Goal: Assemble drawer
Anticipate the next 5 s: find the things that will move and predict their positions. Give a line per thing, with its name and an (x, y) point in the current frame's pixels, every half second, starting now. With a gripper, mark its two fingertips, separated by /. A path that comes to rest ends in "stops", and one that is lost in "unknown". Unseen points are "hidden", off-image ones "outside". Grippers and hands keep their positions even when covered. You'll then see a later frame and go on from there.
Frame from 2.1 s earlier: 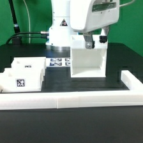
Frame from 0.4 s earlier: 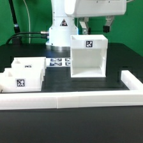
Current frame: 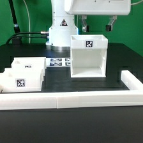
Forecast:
white drawer housing: (89, 56) (89, 56) (89, 56) (89, 56) (87, 56) (86, 56) (87, 59) (90, 65) (91, 68) (89, 67) (96, 66)
gripper: (88, 31)/(107, 31) (91, 33)/(111, 33) (91, 36)/(112, 34) (93, 41)/(113, 39) (101, 41)/(104, 40) (102, 40)/(103, 40) (103, 43)/(105, 43) (109, 50)/(111, 49) (110, 49)/(112, 49) (109, 52)/(111, 52) (111, 51)/(113, 51)

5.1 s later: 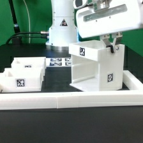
white drawer housing: (98, 66) (106, 66) (110, 67) (114, 69) (116, 70) stops
gripper: (112, 52)/(113, 51) (115, 52)/(116, 52) (119, 54)/(120, 54) (125, 57)/(126, 57) (123, 57)/(128, 58) (119, 56)/(132, 58) (106, 39)/(121, 37) (100, 40)/(119, 36) (72, 39)/(97, 33) (65, 41)/(90, 36) (42, 50)/(67, 47)

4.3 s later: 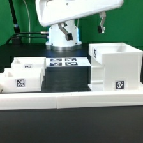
white drawer with knob: (23, 80) (23, 80) (23, 80) (23, 80) (23, 80) (23, 80) (23, 80) (23, 80) (23, 80) (23, 80) (31, 70)
gripper: (72, 39)/(98, 33) (51, 47)/(76, 44) (43, 50)/(68, 48) (37, 59)/(60, 58) (29, 66)/(51, 65) (29, 71)/(52, 70) (29, 77)/(51, 77) (33, 80)/(50, 79) (40, 79)/(42, 79) (41, 79)/(42, 79) (50, 69)/(51, 69)

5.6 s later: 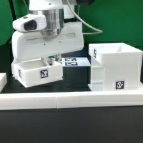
white drawer with knob: (39, 72) (43, 73) (53, 74) (59, 77) (68, 82) (75, 83) (75, 84) (75, 84) (76, 84) (78, 84) (81, 85)
gripper: (51, 70)/(52, 70) (49, 70)/(51, 70) (52, 71)/(52, 70) (56, 74)/(57, 74) (60, 77)/(60, 77) (65, 80)/(65, 79) (64, 80)/(64, 79) (65, 81)/(64, 80) (65, 81)/(65, 80) (67, 81)/(67, 80) (70, 81)/(70, 81)

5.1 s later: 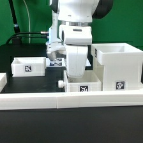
gripper: (70, 82)/(70, 81) (73, 82)/(72, 81) (73, 82)/(73, 81) (75, 82)/(75, 81) (74, 82)/(74, 81) (74, 81)/(74, 81) (74, 81)/(74, 81) (71, 82)/(71, 81) (72, 82)/(72, 81) (72, 82)/(72, 81) (74, 81)/(73, 81)

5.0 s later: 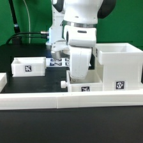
white drawer with knob: (84, 85) (88, 85) (88, 85) (88, 86) (88, 86) (88, 86) (88, 86) (94, 85) (103, 85) (112, 84) (112, 84)
gripper: (74, 81)/(73, 81) (78, 81)/(78, 81) (78, 81)/(77, 78) (72, 69)/(70, 61) (51, 72)/(51, 64) (50, 78)/(51, 69) (49, 81)/(50, 72) (63, 85)/(63, 75) (77, 85)/(77, 74) (85, 84)/(85, 73) (84, 83)/(84, 72)

